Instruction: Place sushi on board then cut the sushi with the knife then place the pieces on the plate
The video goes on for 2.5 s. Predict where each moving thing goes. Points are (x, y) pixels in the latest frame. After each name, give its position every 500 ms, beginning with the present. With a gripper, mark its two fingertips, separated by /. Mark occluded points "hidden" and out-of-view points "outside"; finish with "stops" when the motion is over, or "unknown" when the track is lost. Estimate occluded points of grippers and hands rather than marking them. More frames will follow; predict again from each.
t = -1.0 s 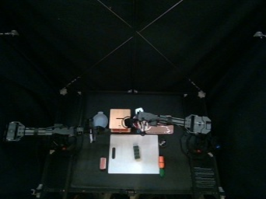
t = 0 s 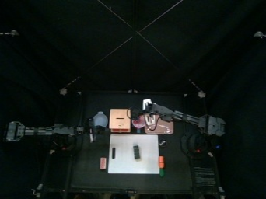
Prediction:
red plastic knife: (138, 122) (140, 123) (141, 126) (139, 131) (138, 135) (138, 137)
left gripper: (109, 130)/(108, 129) (109, 130)/(108, 128) (111, 133)/(111, 127) (118, 138)/(117, 130) (124, 141)/(124, 132) (128, 141)/(128, 133)
right gripper: (137, 121)/(138, 119) (141, 120)/(141, 119) (144, 126)/(144, 124) (144, 132)/(144, 130) (144, 136)/(144, 134) (144, 137)/(144, 135)

